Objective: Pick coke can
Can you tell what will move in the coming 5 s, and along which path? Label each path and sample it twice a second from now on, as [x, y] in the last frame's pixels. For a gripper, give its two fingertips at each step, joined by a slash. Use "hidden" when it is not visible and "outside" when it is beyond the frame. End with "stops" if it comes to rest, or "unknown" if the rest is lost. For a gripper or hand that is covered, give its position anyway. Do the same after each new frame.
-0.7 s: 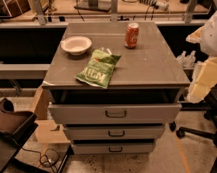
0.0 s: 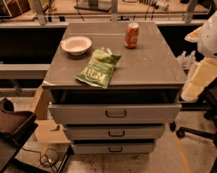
robot gripper: [186, 98]/[185, 39] [169, 86]/[180, 39] [152, 75]/[175, 39] [143, 59]/[171, 30] [140, 55]/[170, 28] [131, 53]/[161, 31] [124, 50]/[152, 32] [120, 47]/[146, 32] [119, 45]/[144, 32] [119, 43]/[145, 30] [120, 41]/[143, 29]

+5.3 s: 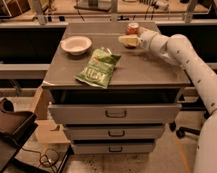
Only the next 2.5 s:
red coke can: [132, 35] [131, 35] [130, 35] [130, 34] [131, 31] [132, 29]
robot gripper: [120, 39]/[140, 29] [121, 38]/[138, 30] [121, 37]/[135, 30] [122, 35]/[134, 30] [123, 32]/[135, 27] [124, 30]/[136, 25]

